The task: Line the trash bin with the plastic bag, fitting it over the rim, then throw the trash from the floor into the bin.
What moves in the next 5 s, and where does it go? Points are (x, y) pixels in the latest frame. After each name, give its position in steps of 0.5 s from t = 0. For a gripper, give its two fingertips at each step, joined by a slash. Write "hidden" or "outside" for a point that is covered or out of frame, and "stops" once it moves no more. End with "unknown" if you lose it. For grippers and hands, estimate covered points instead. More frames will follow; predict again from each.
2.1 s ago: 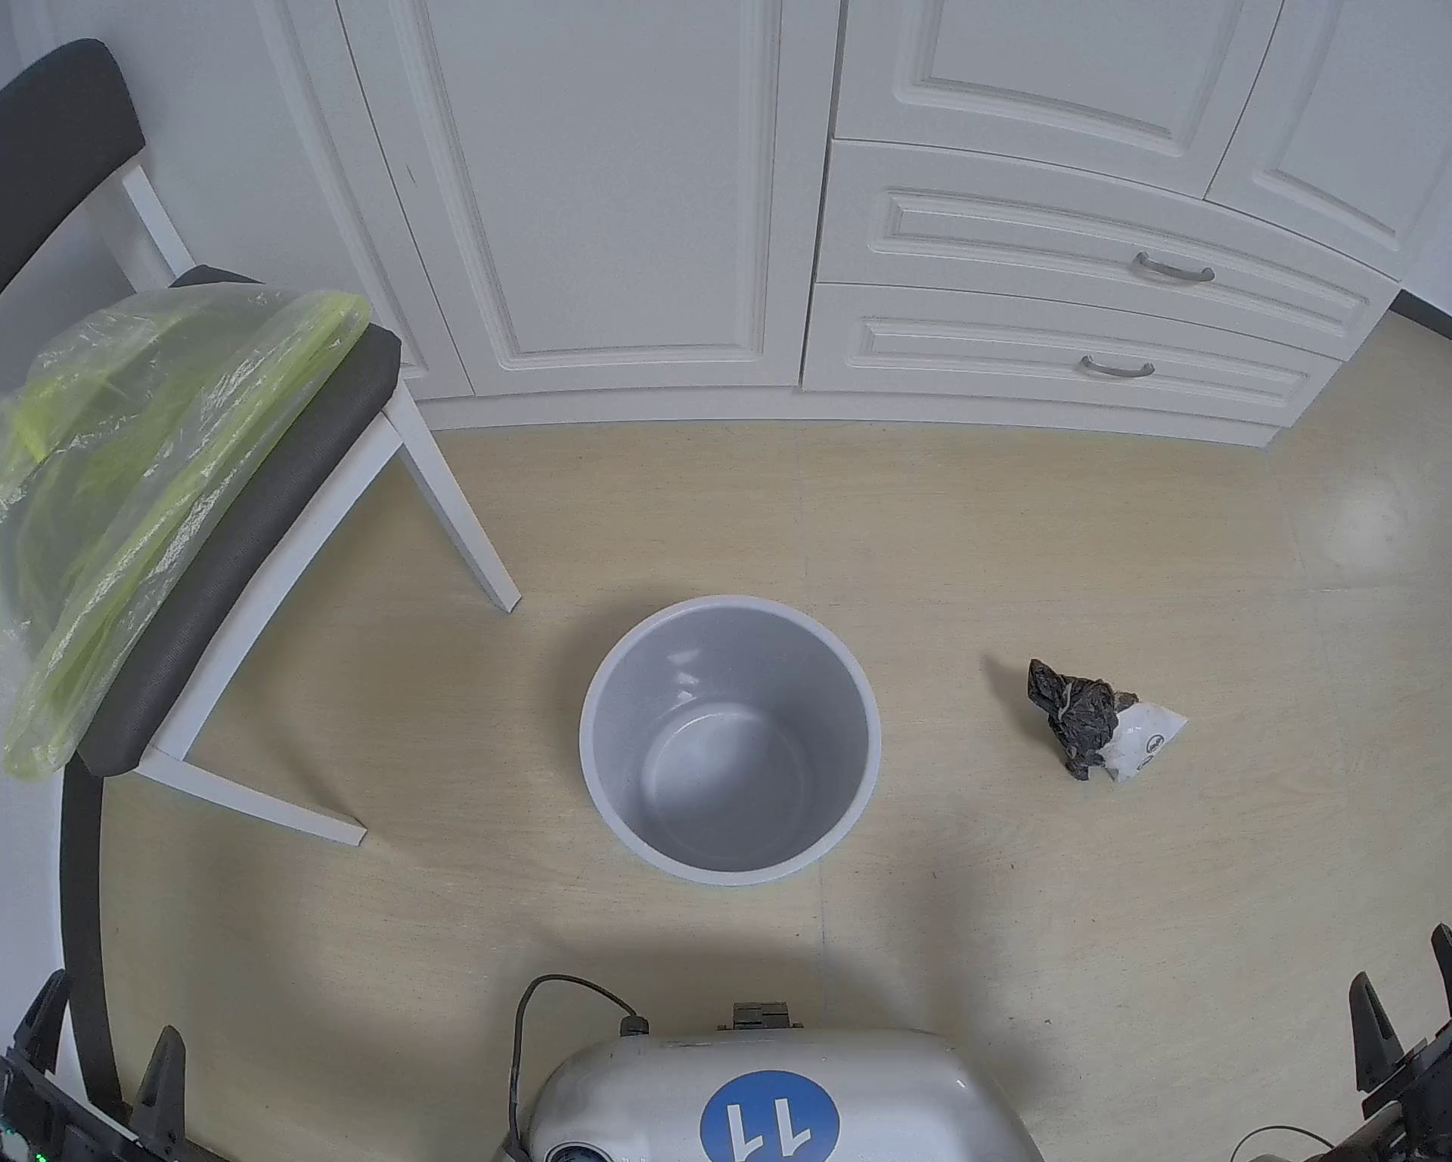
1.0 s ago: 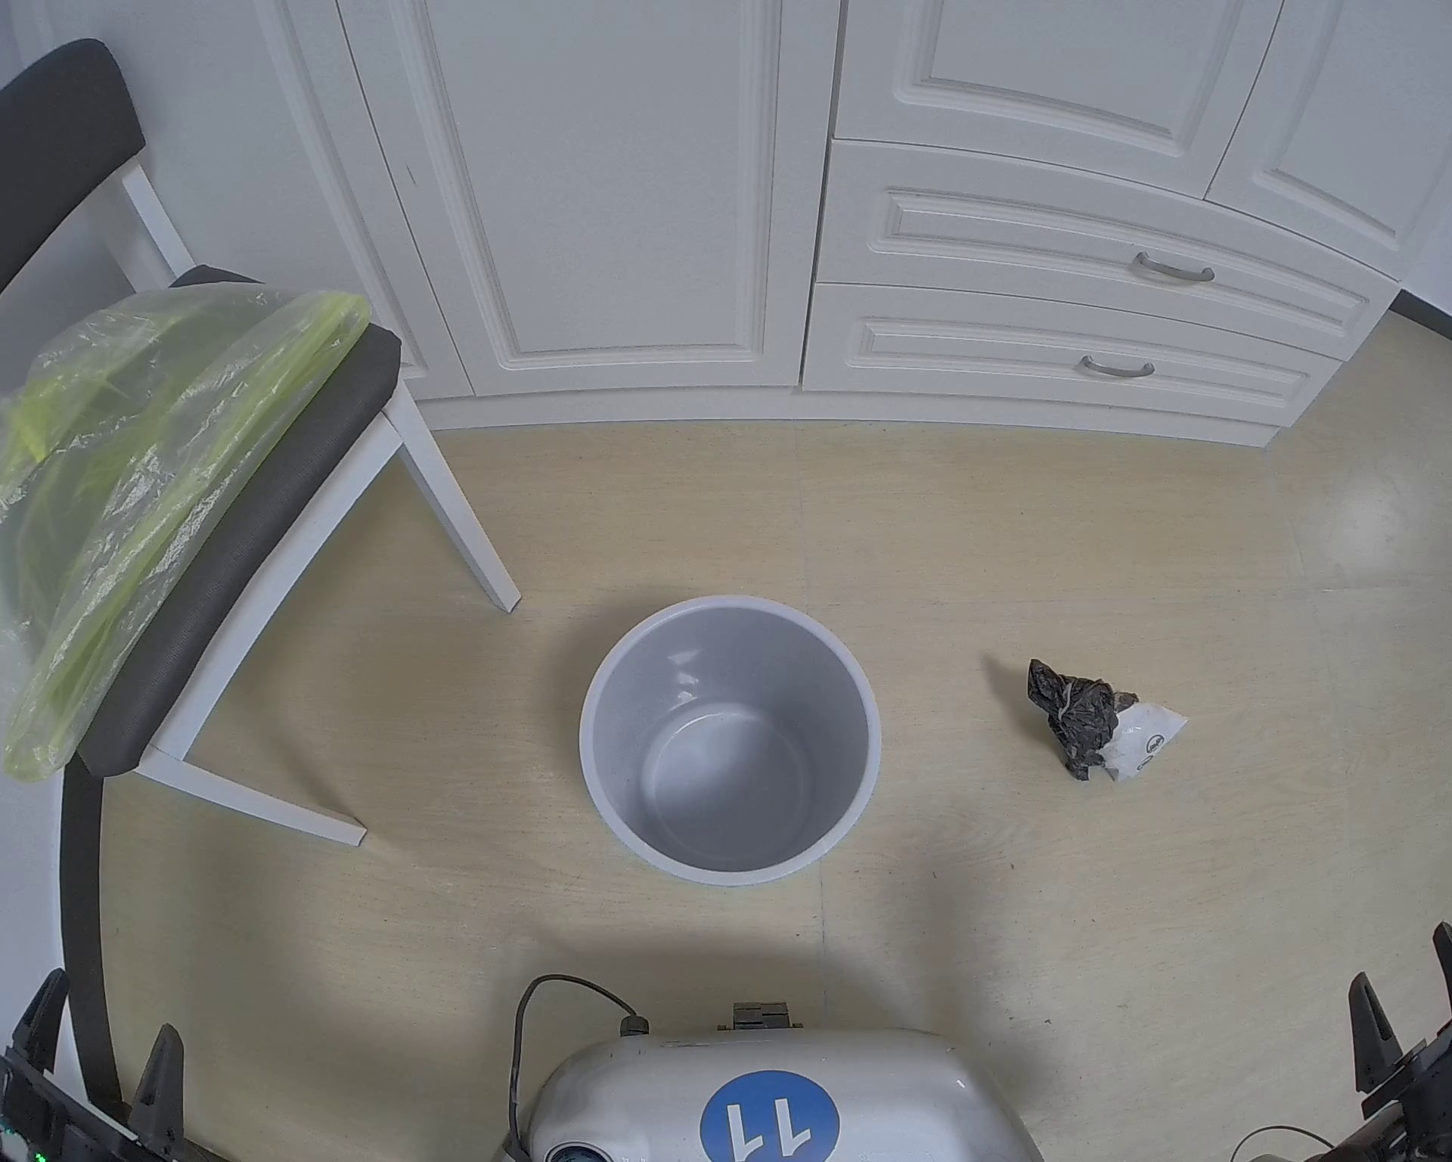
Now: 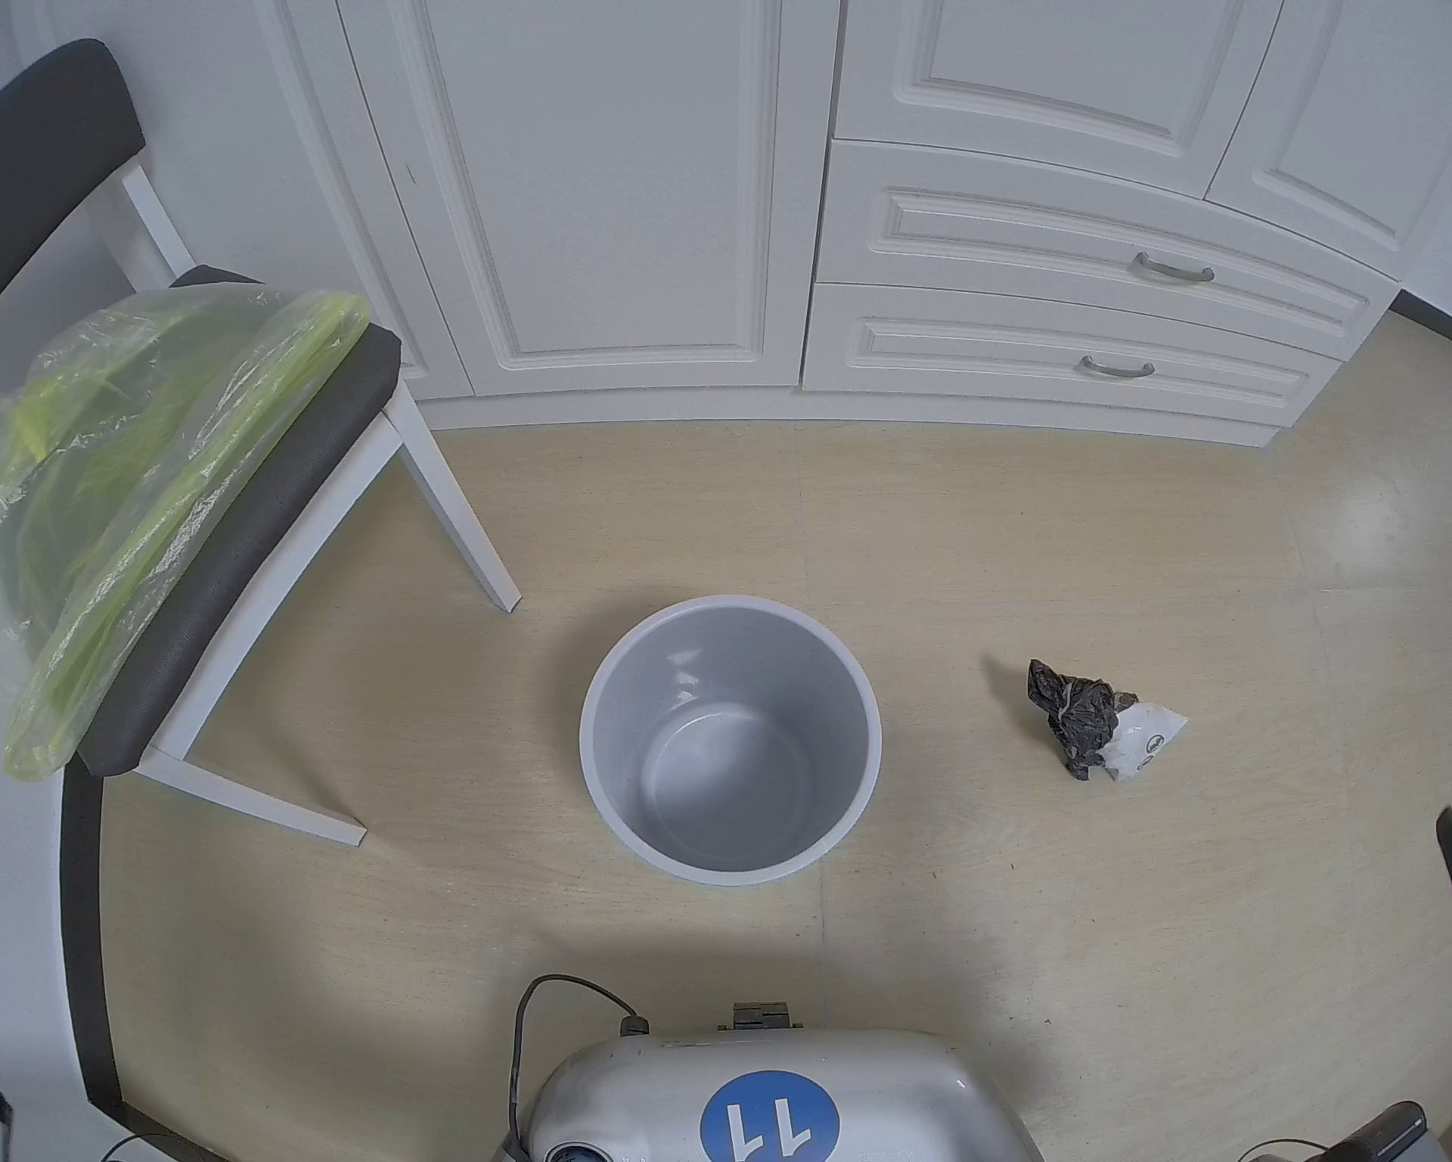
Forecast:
robot's left gripper: outside outside/(26, 602) outside/(51, 665) outside/(52, 742) outside/(36, 738) outside/(32, 753) outside/(25, 744) outside/(11, 709) outside/(9, 704) outside outside
robot's right gripper: (1442, 823)/outside (1413, 673)/outside (1379, 663)/(1440, 664) (1363, 686)/(1432, 679) (1322, 691)/(1394, 674) (1321, 686)/(1393, 668) (1319, 689)/(1390, 669) (1315, 694)/(1386, 672) (1308, 701)/(1380, 678) stops

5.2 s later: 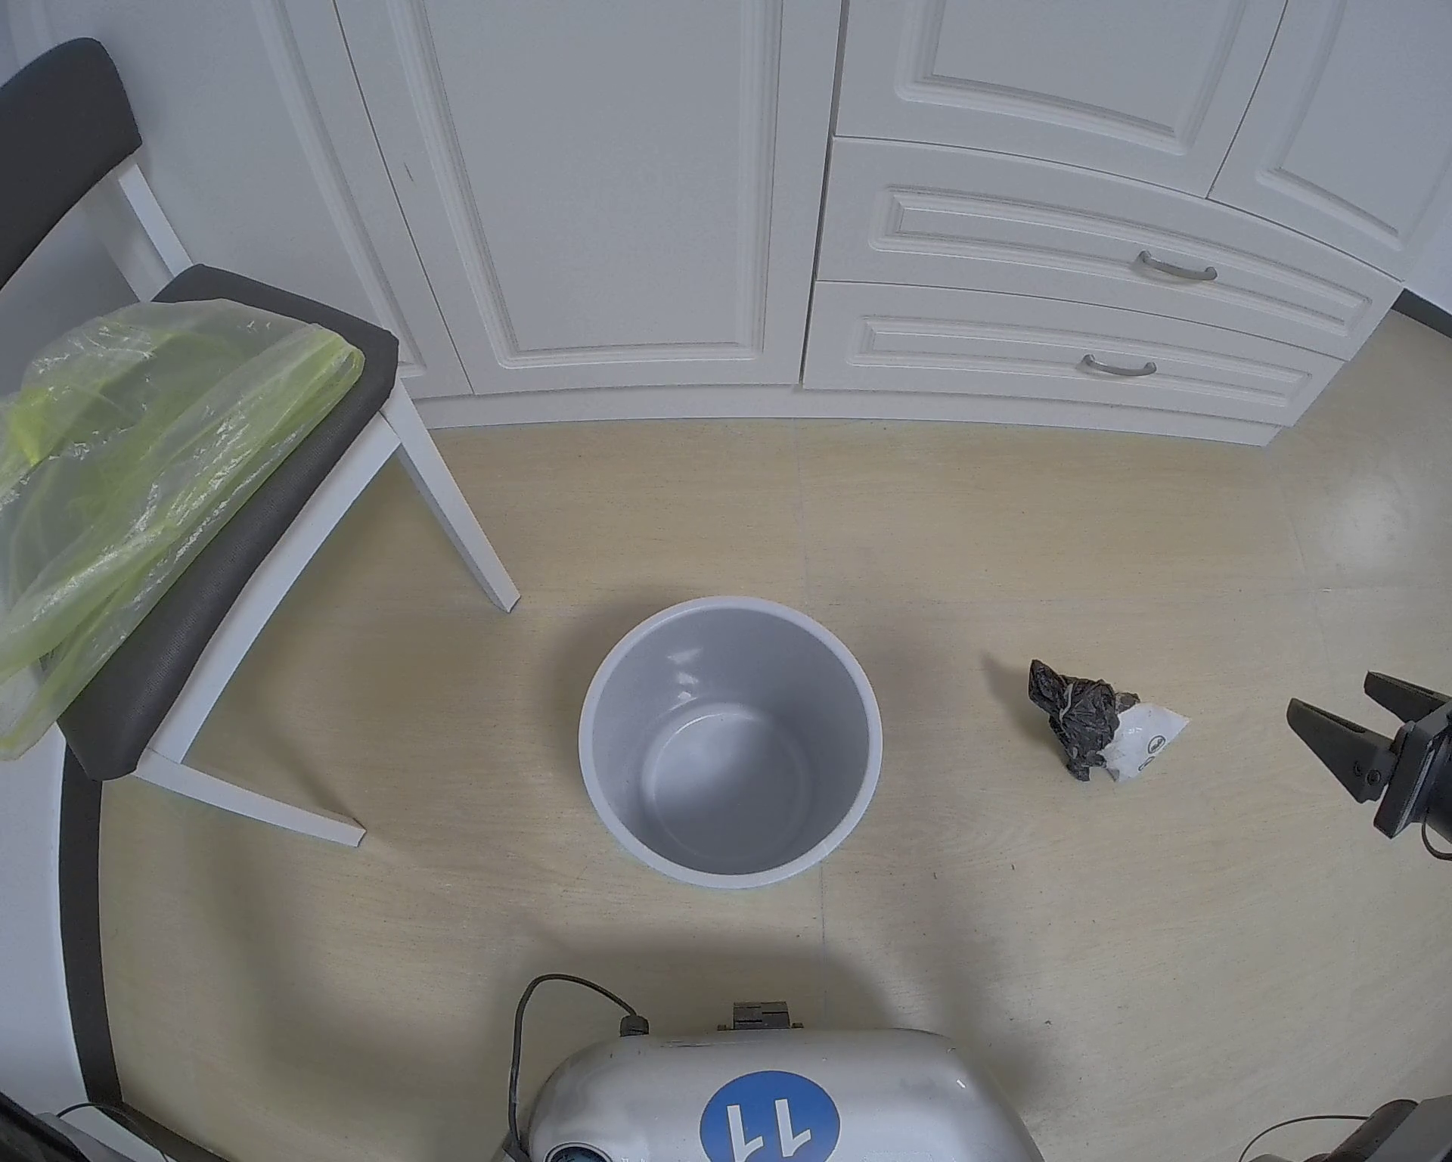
yellow plastic bag: (134, 479) (141, 474) (163, 481) (236, 525) (315, 578) (418, 684) (475, 807) (468, 817) (463, 756) (426, 664) (399, 615)
robot's left gripper: outside outside outside outside (42, 457)/(42, 459) (104, 527)/(104, 531) (85, 522)/(84, 527) (130, 533)/(129, 538) (174, 450)/(177, 449) (189, 359)/(192, 355) (170, 298)/(172, 293)
robot's right gripper: (1293, 715)/(1366, 688) (1269, 734)/(1343, 699) (1271, 708)/(1343, 681) (1280, 654)/(1357, 642) (1253, 679)/(1330, 653) (1096, 630)/(1188, 584) (888, 787)/(1026, 700) (887, 814)/(1030, 702) (808, 853)/(959, 741) (733, 963)/(886, 840) (679, 978)/(834, 879)

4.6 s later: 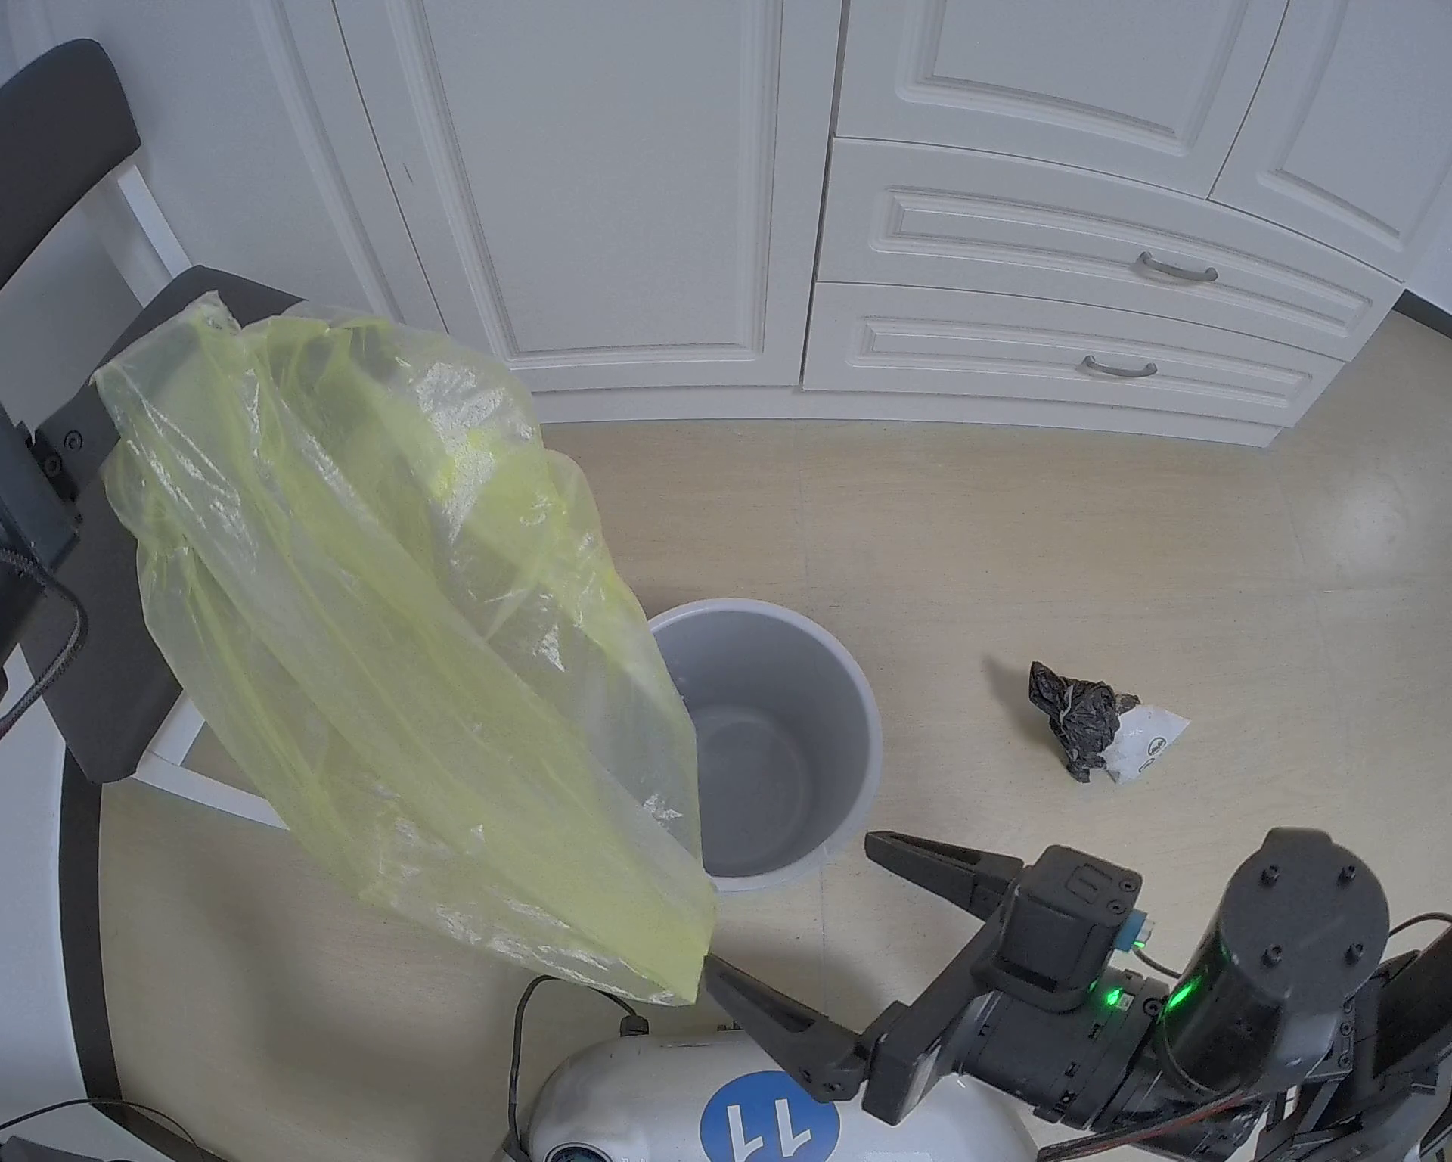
yellow plastic bag: (417, 645) (395, 608) (418, 623) (415, 607) (401, 588) (394, 607) (377, 612) (393, 618) (433, 649) (643, 681) (719, 714)
robot's left gripper: (183, 340)/(186, 336) (164, 292)/(166, 287) (160, 286)/(161, 281) (162, 282)/(164, 277) (115, 235)/(115, 230) (100, 219)/(99, 213) (85, 201)/(84, 195) (88, 205)/(87, 198) (147, 268)/(147, 262) (360, 522)/(365, 522) (399, 610)/(405, 612)
robot's right gripper: (717, 972)/(871, 851) (674, 984)/(827, 888) (606, 1023)/(755, 941) (670, 849)/(834, 793) (778, 702)/(928, 678) (731, 682)/(862, 683) (690, 742)/(821, 731) (708, 753)/(792, 746) (816, 677)/(823, 676) (968, 479)/(974, 481) (1006, 457)/(1013, 460)

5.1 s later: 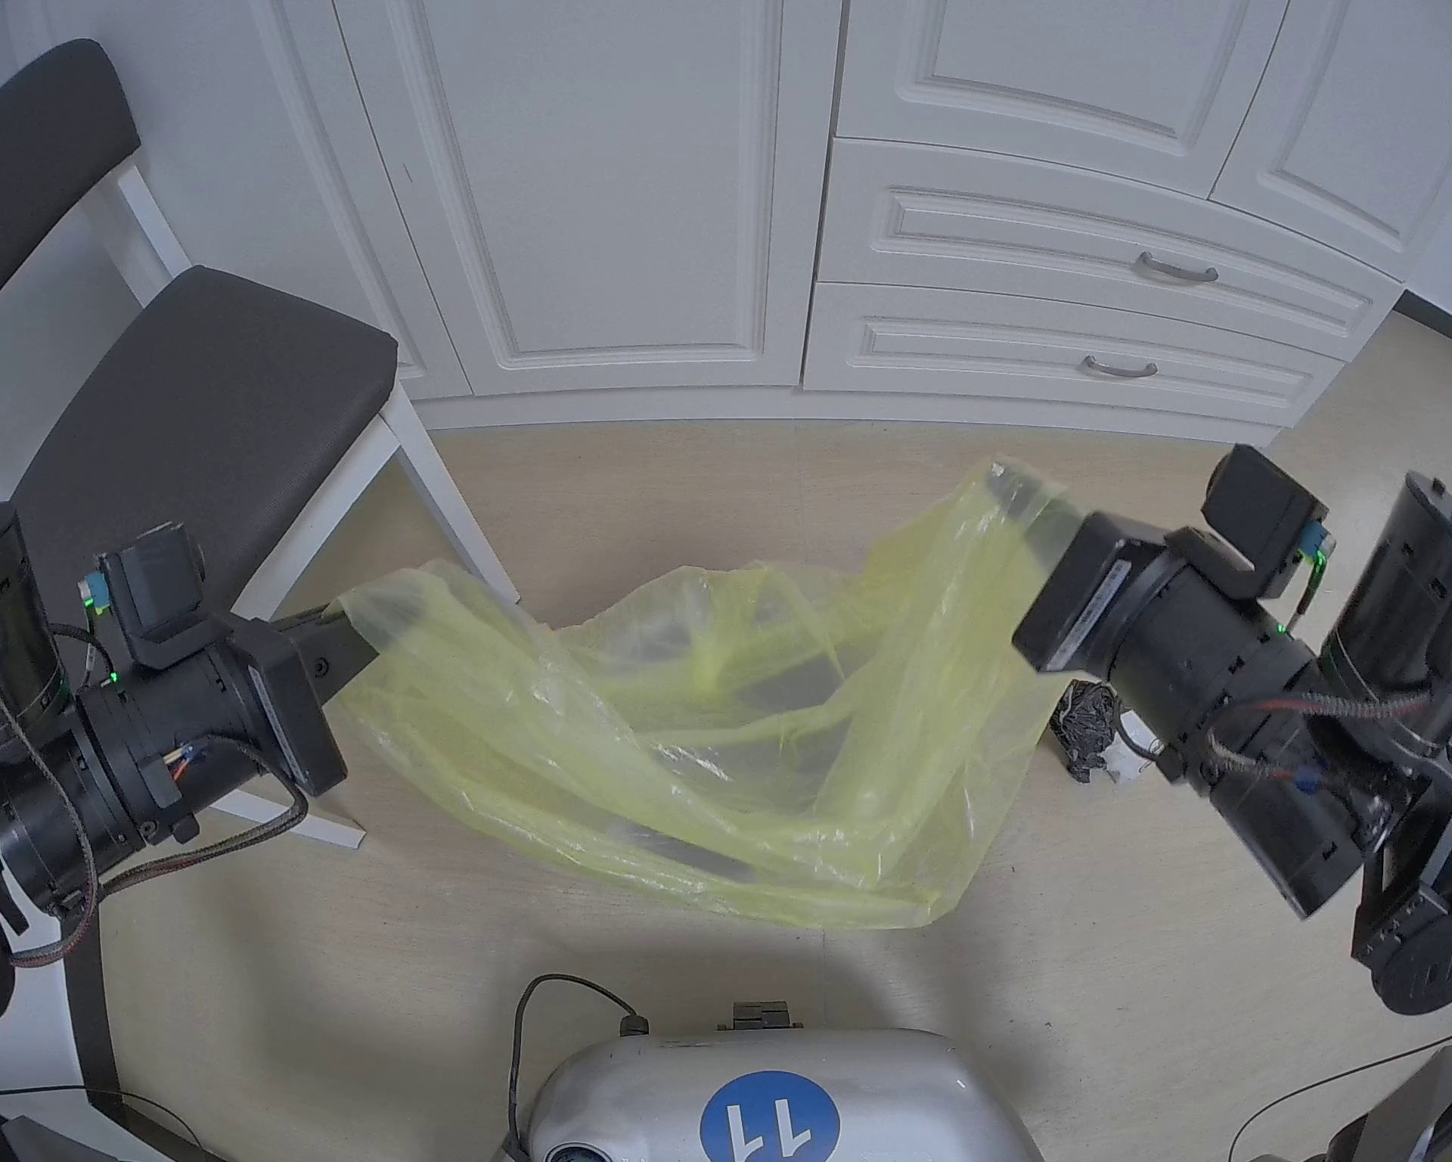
yellow plastic bag: (726, 722) (715, 735) (703, 747) (692, 760) (673, 744) (654, 727) (635, 710) (633, 711) (631, 712) (628, 713) (600, 714)
robot's left gripper: (413, 599)/(419, 601) (510, 592)/(516, 593) (545, 603)/(551, 602) (570, 600)/(576, 598) (551, 597)/(556, 595) (513, 567)/(518, 565) (458, 555)/(463, 554) (438, 603)/(442, 601) (437, 626)/(441, 624) (440, 655)/(444, 654) (408, 623)/(412, 622)
robot's right gripper: (995, 480)/(1002, 482) (856, 642)/(865, 640) (769, 710)/(777, 708) (723, 728)/(730, 728) (698, 784)/(704, 785) (705, 771)/(710, 772) (717, 743)/(722, 745) (704, 754)/(709, 755) (745, 680)/(750, 683) (636, 692)/(642, 695) (645, 692)/(651, 695)

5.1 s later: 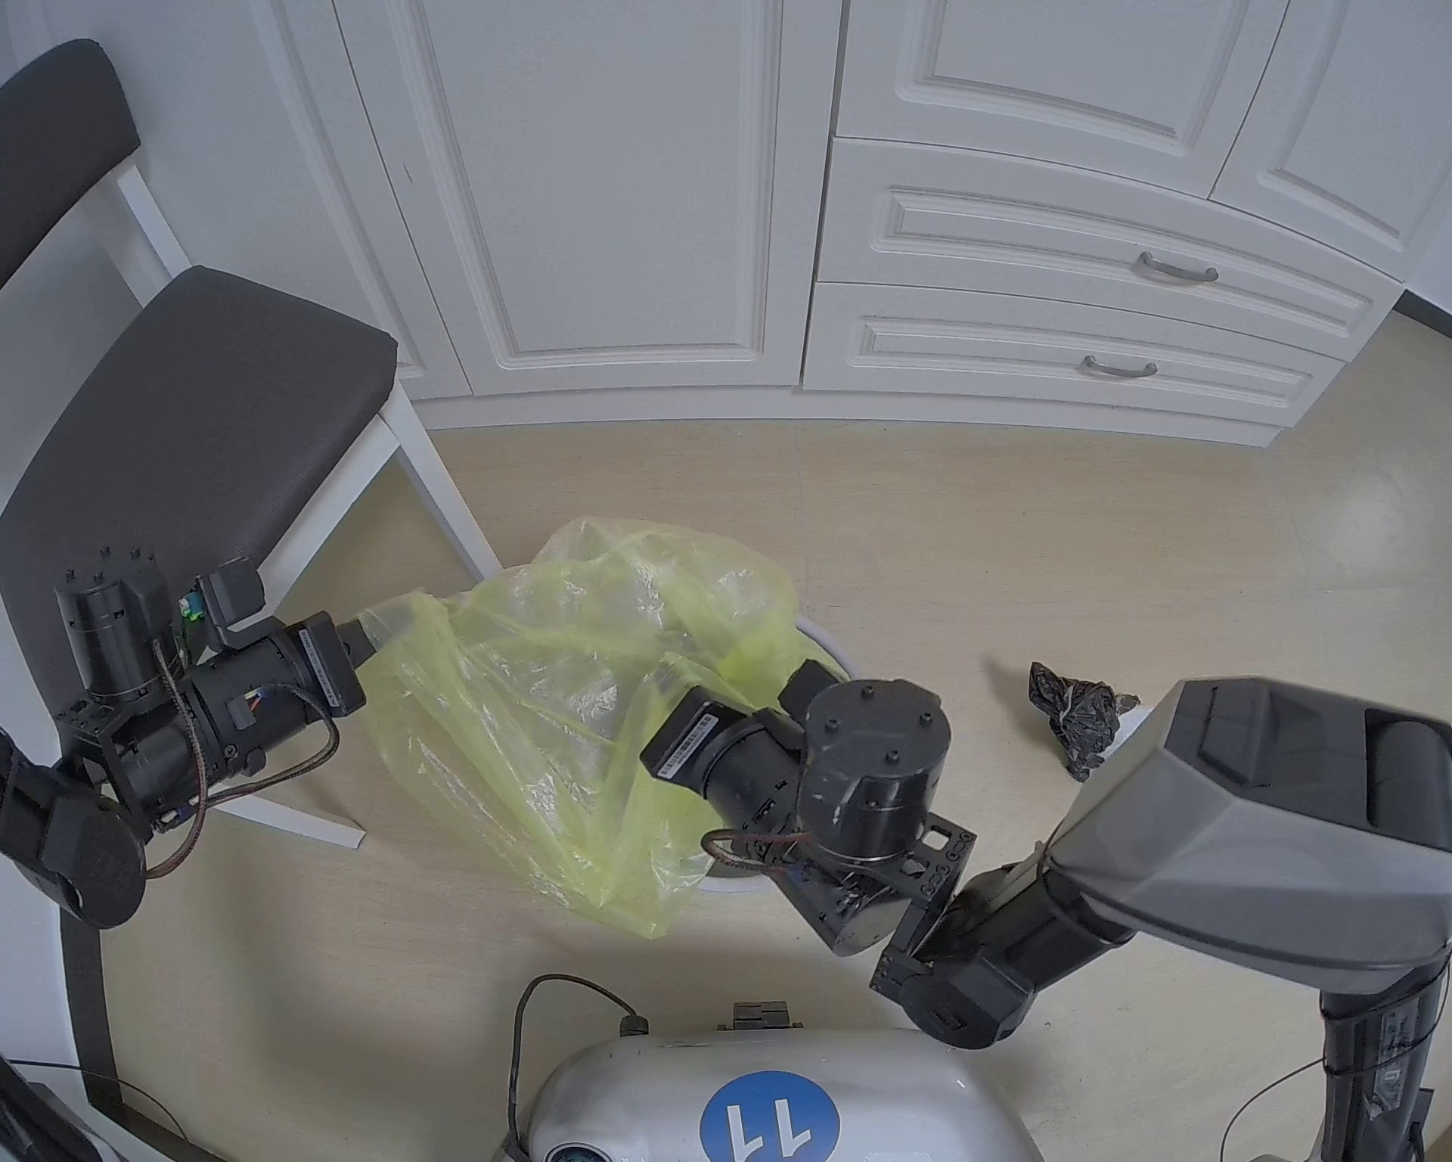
yellow plastic bag: (594, 715) (608, 684) (662, 688) (720, 783) (698, 825) (700, 809) (681, 805) (646, 798) (637, 789) (646, 781) (656, 773)
robot's left gripper: (403, 615)/(407, 614) (377, 562)/(382, 562) (416, 586)/(420, 587) (561, 722)/(567, 724) (571, 671)/(576, 670) (575, 740)/(579, 739) (558, 707)/(562, 706) (530, 669)/(534, 668) (523, 664)/(527, 663) (532, 672)/(536, 671) (560, 682)/(565, 681)
robot's right gripper: (661, 676)/(666, 678) (732, 534)/(738, 537) (795, 516)/(802, 518) (681, 730)/(690, 728) (641, 754)/(648, 753) (639, 774)/(645, 774) (654, 731)/(660, 731) (628, 716)/(635, 717) (676, 674)/(682, 677) (663, 598)/(668, 601) (652, 674)/(657, 677)

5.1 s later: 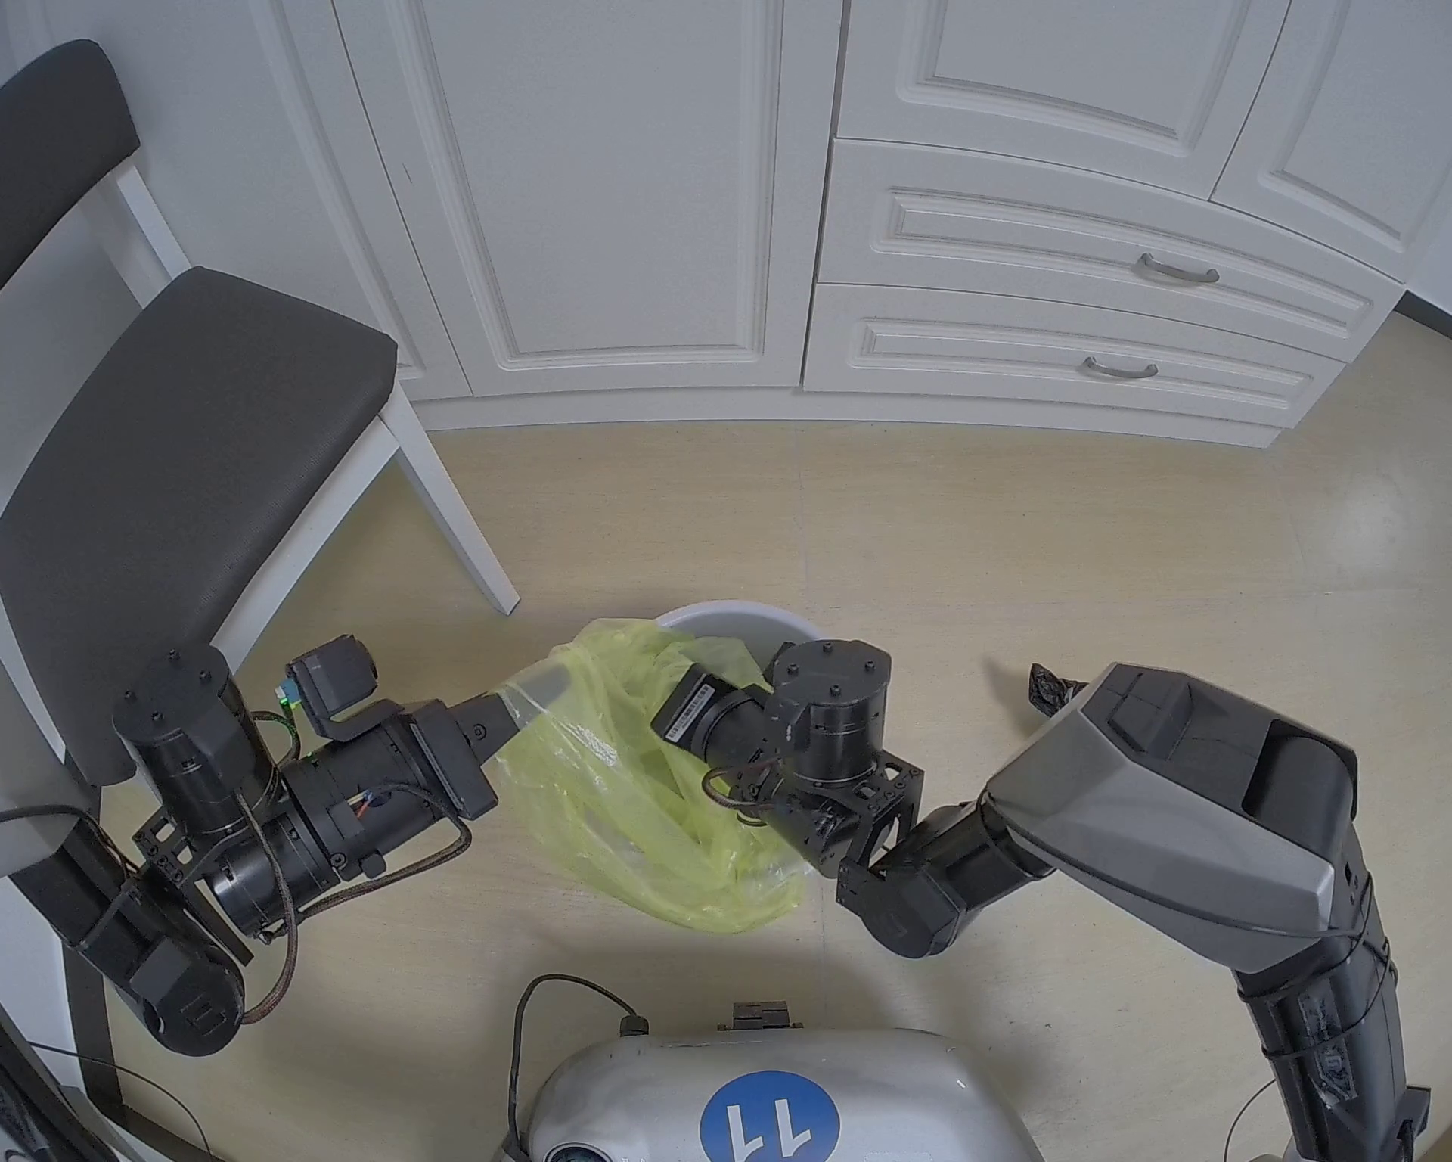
yellow plastic bag: (658, 772) (675, 778) (715, 766) (750, 766) (770, 780) (763, 776) (764, 779) (759, 794) (757, 806) (759, 812) (758, 819)
robot's left gripper: (559, 678)/(563, 677) (575, 705)/(579, 704) (589, 735)/(594, 734) (609, 732)/(613, 731) (658, 763)/(663, 762) (563, 729)/(567, 729) (523, 726)/(529, 726) (507, 755)/(513, 755) (490, 788)/(496, 789) (496, 807)/(502, 809) (506, 814)/(511, 815)
robot's right gripper: (664, 674)/(669, 676) (699, 663)/(703, 665) (831, 600)/(835, 601) (940, 637)/(945, 636) (968, 673)/(973, 670) (980, 686)/(985, 683) (1010, 731)/(1015, 728) (1011, 755)/(1015, 752) (1020, 795)/(1024, 791) (1028, 808)/(1031, 803) (1005, 832)/(1013, 821)

